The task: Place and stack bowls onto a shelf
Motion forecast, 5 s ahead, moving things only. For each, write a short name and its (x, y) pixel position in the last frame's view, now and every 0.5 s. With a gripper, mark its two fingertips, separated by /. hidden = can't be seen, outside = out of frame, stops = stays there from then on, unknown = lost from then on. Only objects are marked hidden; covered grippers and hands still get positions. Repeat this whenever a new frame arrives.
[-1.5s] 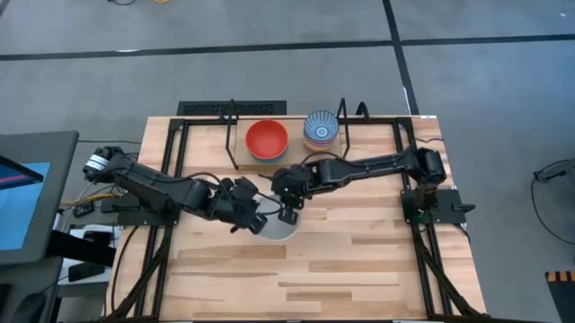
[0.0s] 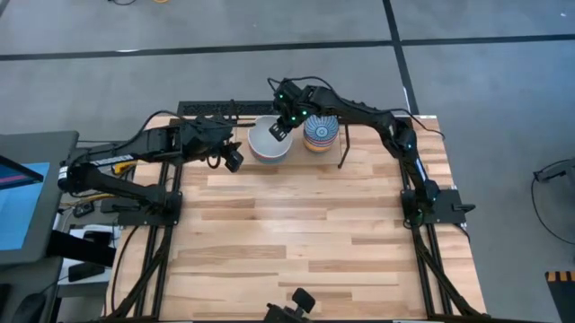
robot's left gripper: (235, 135)/(241, 142) (233, 134)/(240, 142) (231, 135)/(238, 142) (245, 156)/(248, 164) (254, 172)/(254, 174) (237, 174)/(237, 174) (232, 182)/(232, 182) (223, 184)/(223, 184) (218, 182)/(218, 182) (222, 186)/(222, 186) (226, 189)/(226, 189)
robot's right gripper: (277, 127)/(278, 126) (278, 117)/(282, 114) (277, 109)/(283, 102) (290, 133)/(292, 127) (308, 169)/(308, 169) (342, 185)/(342, 185) (346, 194)/(346, 193) (350, 187)/(350, 186) (360, 193)/(360, 193) stops

